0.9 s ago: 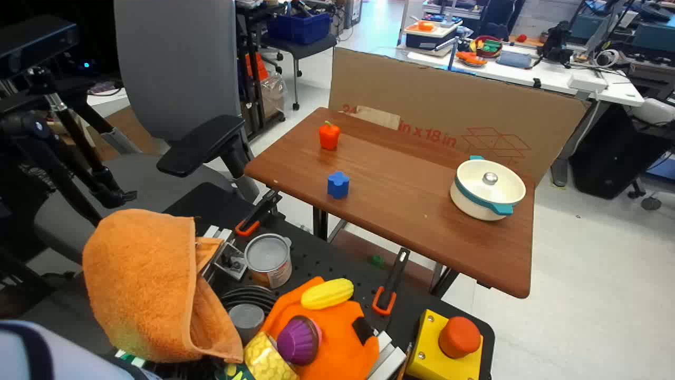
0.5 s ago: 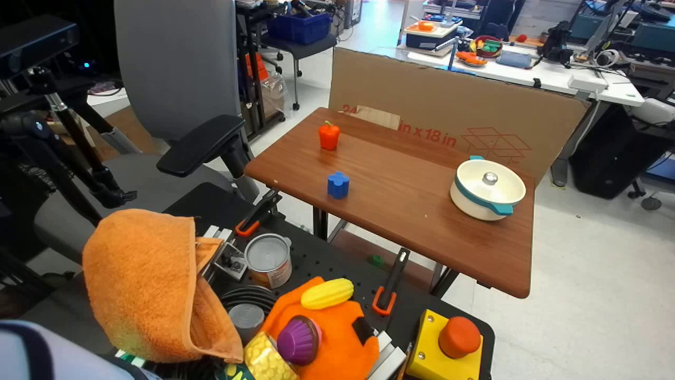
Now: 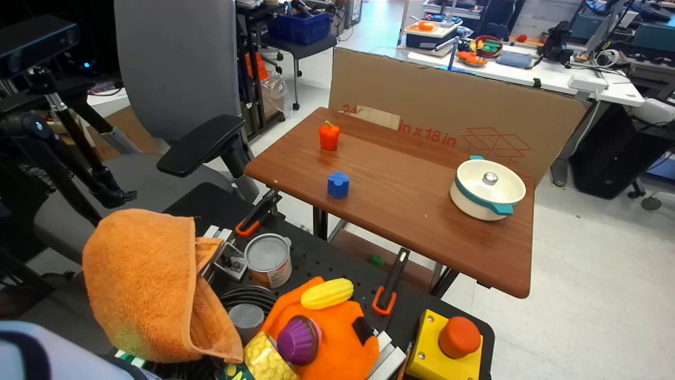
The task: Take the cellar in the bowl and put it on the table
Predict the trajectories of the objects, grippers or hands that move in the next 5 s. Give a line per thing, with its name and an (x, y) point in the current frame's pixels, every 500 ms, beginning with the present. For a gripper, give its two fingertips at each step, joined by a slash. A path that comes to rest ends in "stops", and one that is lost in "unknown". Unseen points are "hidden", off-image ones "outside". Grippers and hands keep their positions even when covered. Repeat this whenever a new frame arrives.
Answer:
white salt shaker with silver cap: (484, 190) (484, 190) (484, 190) (484, 190) (484, 190) (484, 190) (484, 190) (484, 190) (483, 181) (484, 130) (445, 106)
gripper: outside outside (528, 29)/outside (532, 95)/(495, 62) (538, 141)/(499, 109) (526, 167)/(489, 137) (515, 182)/(479, 155) (502, 192)/(476, 173) (498, 183)/(485, 173) (501, 121)/(489, 111) (456, 61)/(446, 52)

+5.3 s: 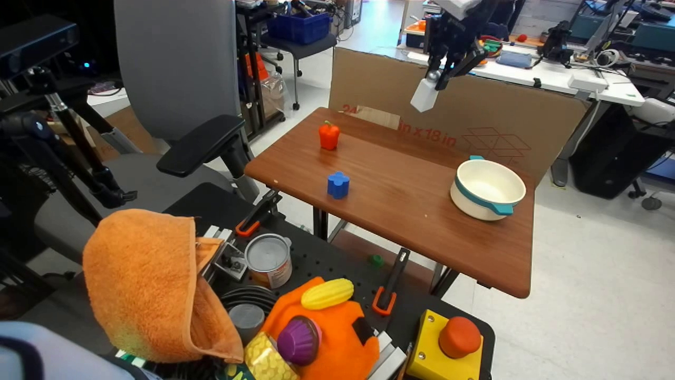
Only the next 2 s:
white salt shaker with silver cap: (425, 93) (426, 114) (434, 128) (439, 139) (438, 142)
gripper: (440, 89)/(430, 80) (437, 115)/(428, 106) (445, 124)/(438, 116) (450, 139)/(443, 131) (454, 125)/(439, 110)

